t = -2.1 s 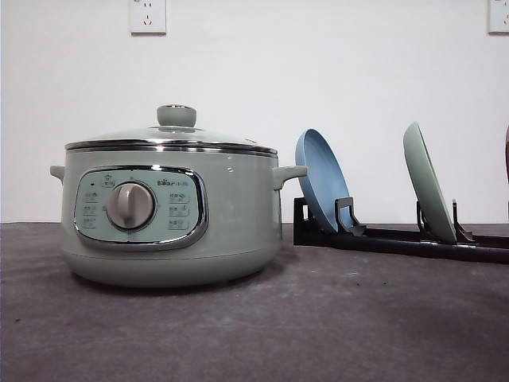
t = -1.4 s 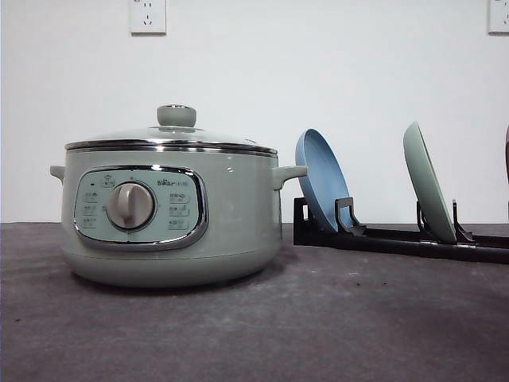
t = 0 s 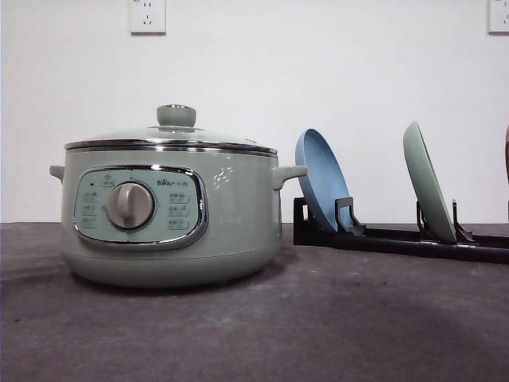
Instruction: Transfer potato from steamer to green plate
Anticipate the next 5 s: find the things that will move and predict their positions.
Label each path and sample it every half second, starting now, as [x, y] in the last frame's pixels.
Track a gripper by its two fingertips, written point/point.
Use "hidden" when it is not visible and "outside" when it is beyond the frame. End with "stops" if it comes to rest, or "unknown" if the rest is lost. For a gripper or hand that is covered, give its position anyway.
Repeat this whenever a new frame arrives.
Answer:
green plate: [429, 182] [429, 182] [429, 182] [429, 182] [429, 182] [429, 182] [429, 182] [429, 182] [429, 182] [429, 183] [428, 144]
right gripper: outside outside outside outside outside outside [391, 5]/[452, 47] [389, 78]/[445, 102] [392, 111]/[434, 128] [397, 131]/[419, 137] [398, 133]/[413, 131]

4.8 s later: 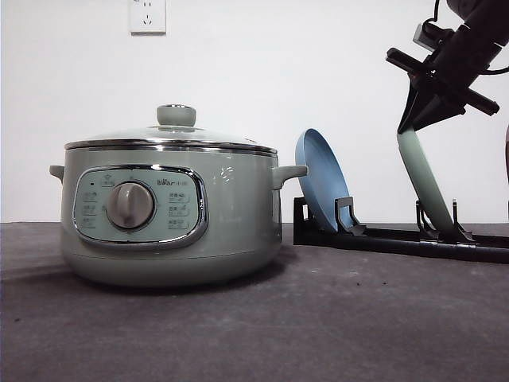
green plate: [427, 184] [429, 84] [441, 24] [455, 2] [458, 64] [455, 213] [453, 305] [452, 311] stops
right gripper: [398, 133]/[413, 131] outside outside outside outside outside [363, 293]/[378, 273] [303, 199]/[355, 195] outside outside outside

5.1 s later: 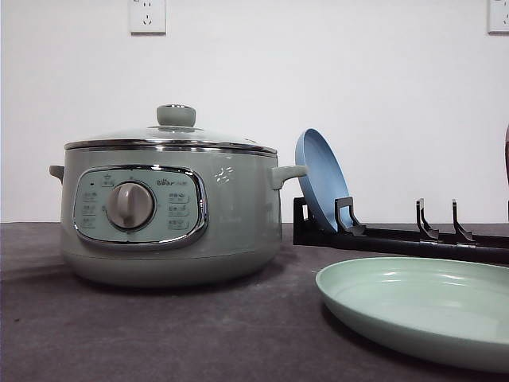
glass steamer lid: [172, 135] [172, 135] [172, 135] [172, 135] [172, 135] [172, 118] [172, 76] [169, 63] [90, 74] [10, 79] [7, 79]
left gripper: outside [108, 26]/[163, 15] [150, 101]/[211, 85] [155, 123]/[211, 114] [158, 125]/[203, 122] [159, 105]/[198, 103] [156, 55]/[196, 54] [152, 39]/[193, 39] [80, 52]/[117, 54] [0, 57]/[36, 61] [0, 57]/[33, 61]

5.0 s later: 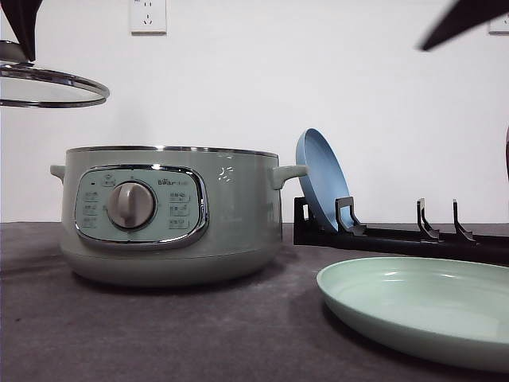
brown potato: hidden hidden hidden hidden hidden [204, 84] hidden hidden hidden [469, 233] [461, 258]
right gripper: [367, 0]/[421, 49] [195, 65]/[250, 100] [171, 135]/[225, 157] [153, 194]/[203, 204] [166, 164]/[206, 165] [179, 104]/[221, 98] outside outside outside [431, 242]/[489, 231] [422, 267]/[478, 252]

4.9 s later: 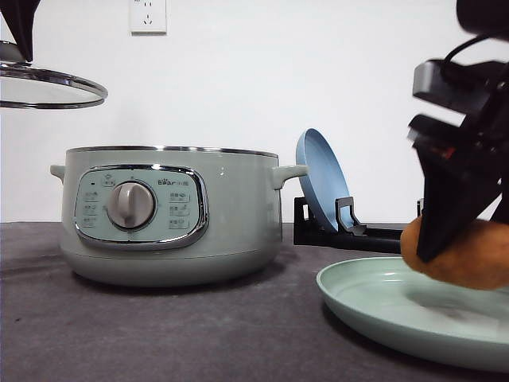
glass steamer lid: [5, 80] [7, 80] [8, 80] [8, 80] [37, 79] [82, 76] [150, 74] [163, 101] [169, 118] [170, 127] [171, 132]
brown potato: [462, 252] [457, 281] [454, 285] stops
left gripper: [0, 58]/[31, 62] [0, 57]/[34, 61] [0, 57]/[35, 61] [0, 57]/[35, 61] [26, 55]/[64, 59] [67, 51]/[110, 54] [133, 44]/[176, 45] [148, 75]/[190, 76] [155, 94]/[197, 96] [157, 109]/[197, 111] [158, 118]/[198, 119]
right gripper: [422, 261]/[480, 247] [419, 290]/[474, 271] [399, 204]/[470, 216] outside outside outside outside outside outside outside outside

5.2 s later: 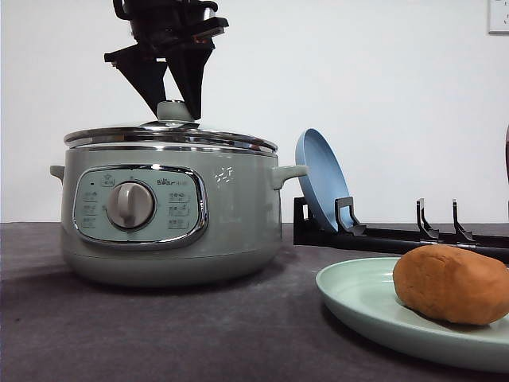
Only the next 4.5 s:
left gripper: [159, 119]/[199, 119] [159, 119]/[198, 120] [161, 123]/[200, 123] [161, 123]/[199, 123] [160, 123]/[198, 123] [144, 99]/[190, 94] [109, 5]/[163, 0] outside outside outside

